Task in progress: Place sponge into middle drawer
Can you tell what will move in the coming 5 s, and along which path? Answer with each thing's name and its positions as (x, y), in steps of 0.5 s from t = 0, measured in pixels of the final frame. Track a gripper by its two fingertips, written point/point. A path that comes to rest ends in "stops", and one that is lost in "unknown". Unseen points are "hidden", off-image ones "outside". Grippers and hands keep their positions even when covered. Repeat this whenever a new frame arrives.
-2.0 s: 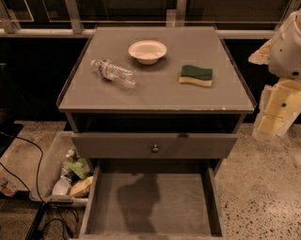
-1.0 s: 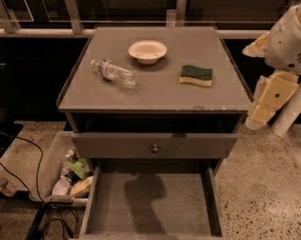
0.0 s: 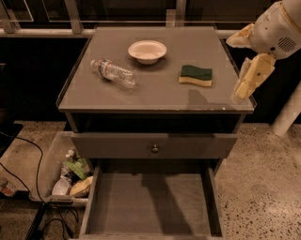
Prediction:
robot gripper: (236, 100)/(227, 42) (229, 96)/(224, 43) (221, 91)/(221, 45) (215, 89)/(217, 50) (210, 89)/(214, 55) (205, 88)/(209, 56) (200, 88)/(206, 57) (199, 88)/(204, 61) (198, 87)/(203, 64) (198, 84)/(201, 66) (196, 83)/(199, 67)

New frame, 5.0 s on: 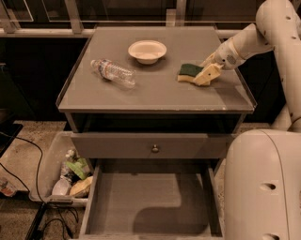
green and yellow sponge: (194, 75) (198, 73) (209, 70) (220, 73) (229, 83) (221, 101) (210, 110) (201, 130) (191, 150) (184, 164) (180, 169)
robot gripper: (196, 83)/(199, 67) (200, 82)/(203, 65) (212, 80)/(214, 62) (223, 85)/(226, 62) (230, 97)/(235, 71) (223, 116)/(227, 90) (213, 126)/(217, 100) (202, 145)/(208, 121) (191, 164)/(198, 142) (183, 177)/(191, 156) (180, 183)/(187, 163)

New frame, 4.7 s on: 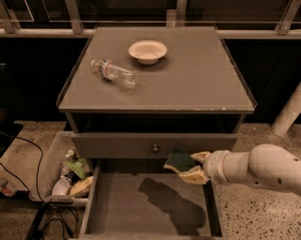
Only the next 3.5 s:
green and yellow sponge: (182, 164) (179, 172) (176, 180) (173, 187) (169, 190) stops
robot gripper: (182, 177)/(190, 157) (178, 185)/(186, 166) (176, 192)/(182, 174) (173, 198)/(178, 180) (169, 201)/(175, 184) stops

